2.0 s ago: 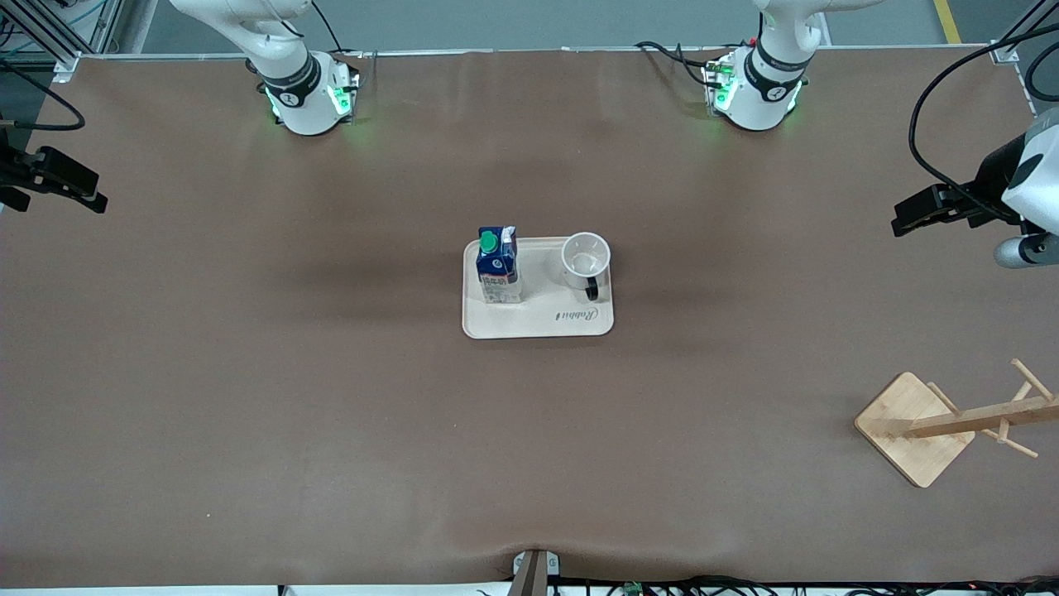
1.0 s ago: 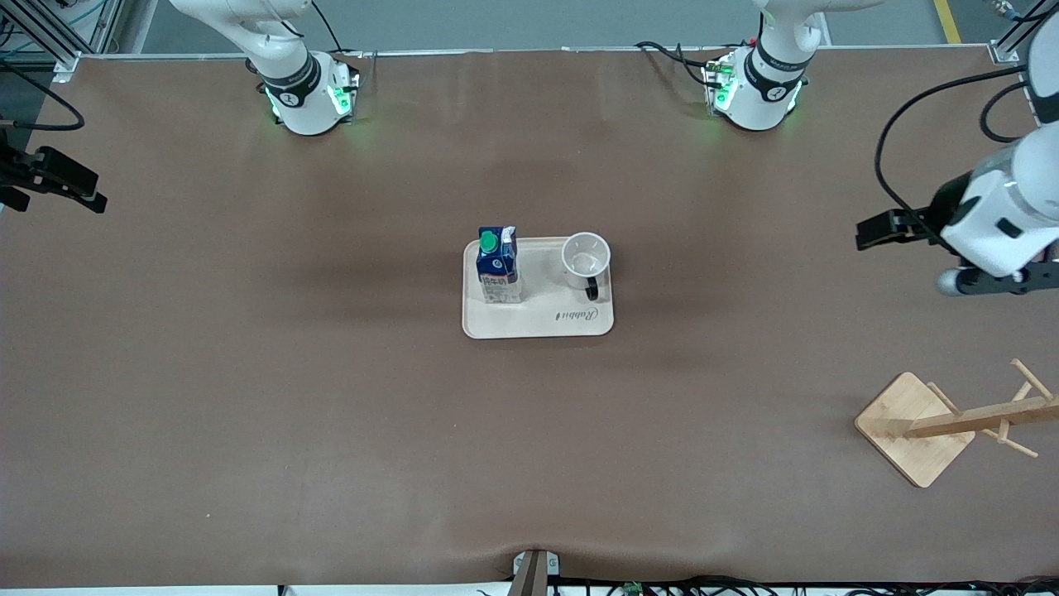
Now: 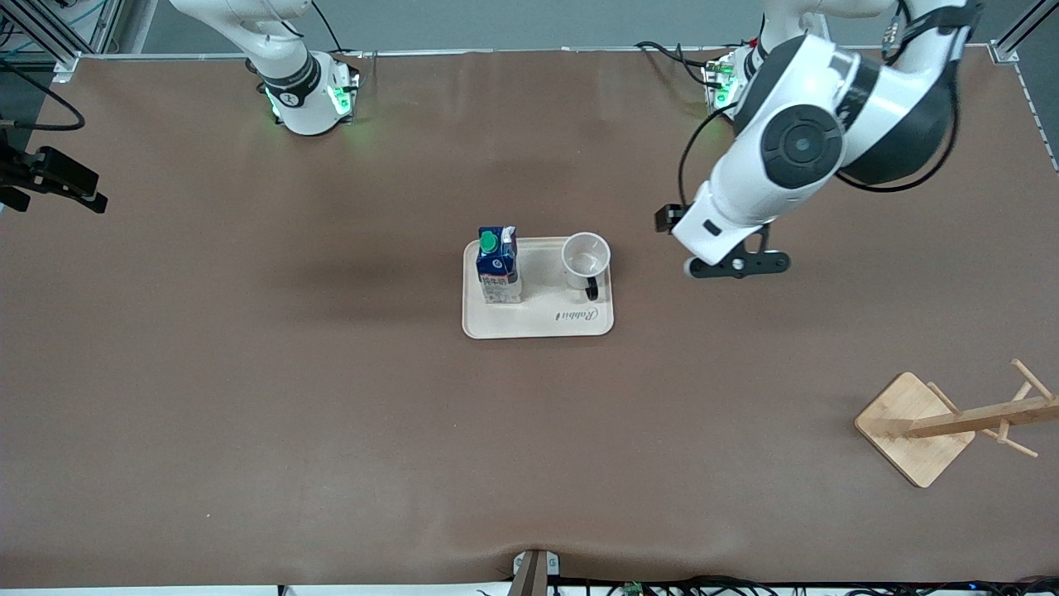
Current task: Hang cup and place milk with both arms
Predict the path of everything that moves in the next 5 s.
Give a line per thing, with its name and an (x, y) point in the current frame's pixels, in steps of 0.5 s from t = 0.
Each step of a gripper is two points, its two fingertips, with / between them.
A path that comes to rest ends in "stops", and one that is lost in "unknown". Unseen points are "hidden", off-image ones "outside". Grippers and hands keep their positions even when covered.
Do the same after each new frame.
white smiley mug: (586, 262) (586, 262) (586, 262) (586, 262) (586, 262) (584, 264) (580, 274) (603, 287) (657, 306) (703, 305) (733, 288)
robot's left gripper: (672, 228)/(728, 224) (606, 229)/(655, 220) (599, 231)/(637, 225) (591, 240)/(626, 233) (589, 254)/(618, 248) (591, 260)/(606, 257) (597, 266)/(600, 265) (625, 276)/(628, 276) (694, 303)/(698, 302) (741, 301)/(745, 301) (766, 283)/(770, 283)
robot's right gripper: (30, 205)/(102, 207) (32, 206)/(104, 207) (73, 199)/(142, 197) (116, 210)/(179, 207) (99, 197)/(160, 194) (125, 213)/(184, 208) (124, 243)/(182, 238) (175, 250)/(232, 245) (287, 247)/(341, 244) (411, 244)/(459, 245) (448, 238)/(494, 239)

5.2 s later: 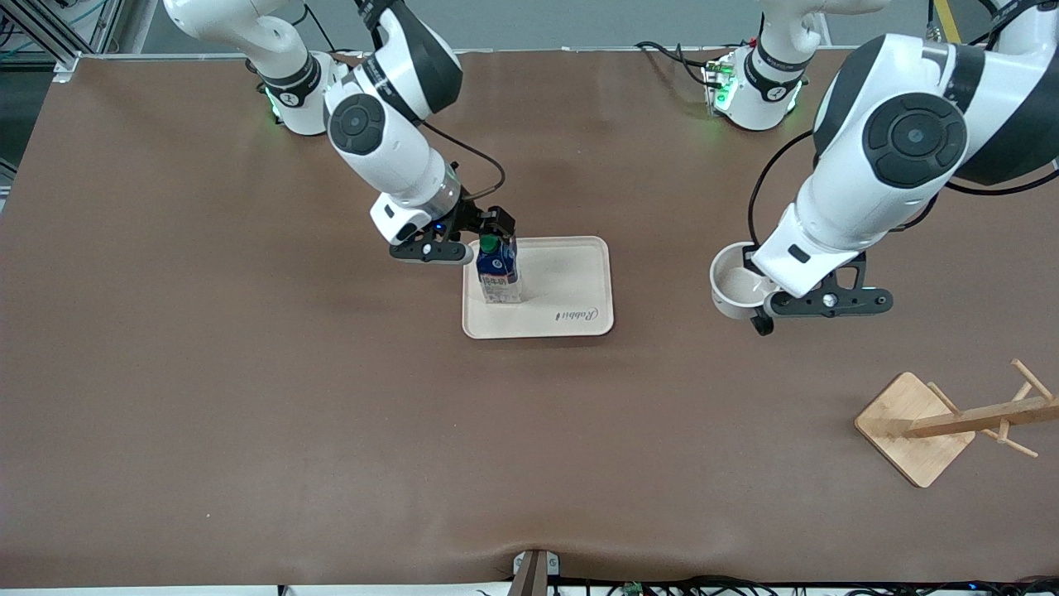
blue and white milk carton: (500, 265) (500, 265) (500, 265) (501, 265) (501, 265) (500, 265) (504, 267) (498, 265) (467, 259) (410, 266) (331, 289)
white smiley mug: (741, 281) (805, 285) (890, 289) (946, 294) (974, 308) (1002, 322) (1006, 350) (997, 371) (993, 380) stops
robot's left gripper: (775, 276)/(780, 275) (823, 280)/(827, 280) (947, 288)/(952, 289) (992, 306)/(997, 308) (1026, 315)/(1031, 318) (1057, 330)/outside outside outside (1035, 325)/outside (989, 308)/outside (942, 290)/(1010, 305)
robot's right gripper: (460, 239)/(506, 240) (460, 245)/(506, 246) (466, 250)/(512, 251) (469, 249)/(515, 249) (468, 251)/(514, 252) (473, 249)/(518, 250) (484, 257)/(516, 257) (486, 251)/(511, 254) (444, 246)/(470, 252) (390, 244)/(413, 257) (293, 283)/(318, 293)

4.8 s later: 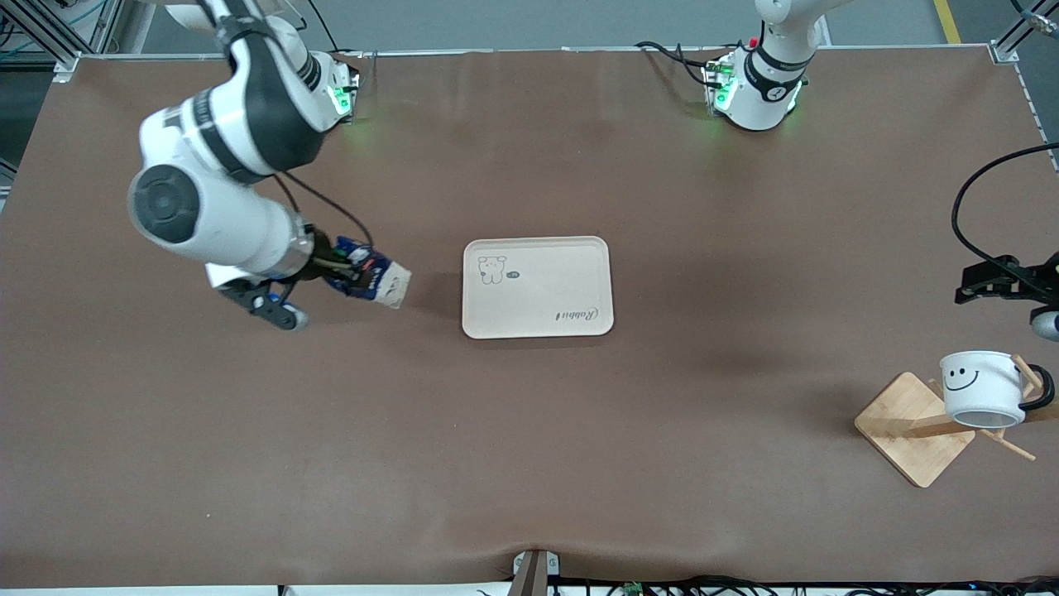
blue and white milk carton: (367, 275) (276, 310) (218, 310) (218, 307) (217, 304) (214, 300) stops
robot's left gripper: (960, 298)/(1029, 317) (919, 286)/(986, 294) (909, 284)/(975, 290) (912, 284)/(978, 289) (879, 280)/(949, 288) (872, 279)/(941, 286) (879, 271)/(951, 277) (885, 229)/(959, 235) (882, 229)/(956, 235) (889, 210)/(961, 215) (890, 209)/(962, 215)
robot's right gripper: (338, 264)/(362, 276) (241, 301)/(266, 308) (178, 306)/(202, 310) (178, 303)/(200, 306) (176, 296)/(199, 299) (177, 293)/(200, 296) (176, 287)/(205, 291) (173, 283)/(211, 288) (170, 282)/(214, 286) (164, 280)/(208, 285) (150, 263)/(198, 266)

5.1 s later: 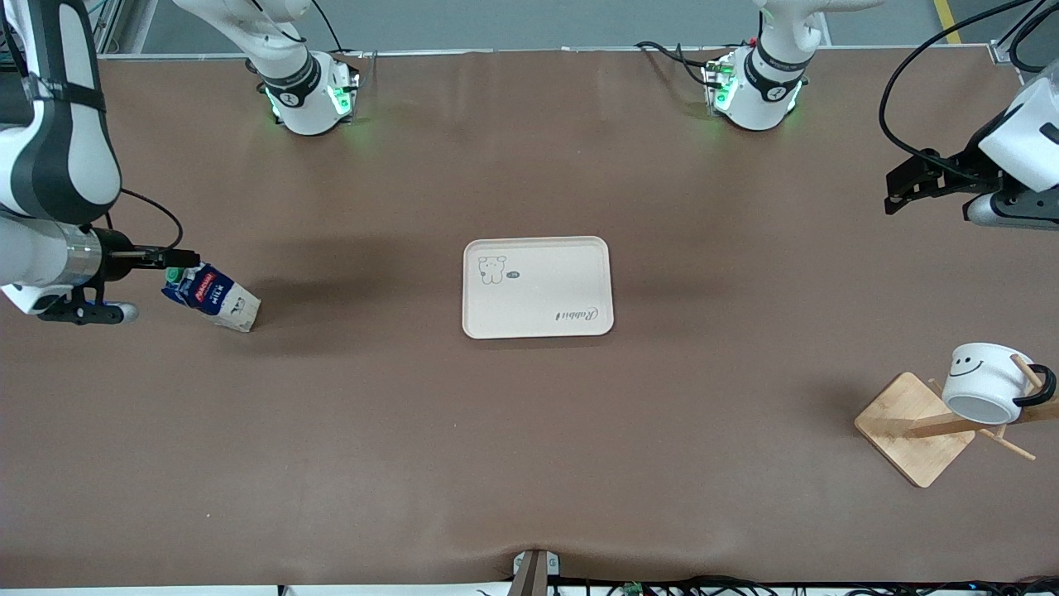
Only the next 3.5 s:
robot's right gripper: (146, 258)/(195, 260) (113, 275)/(168, 275) (82, 242)/(138, 246) (58, 160)/(127, 163) (66, 176)/(136, 175) (39, 183)/(111, 182) (32, 182)/(104, 182) unknown

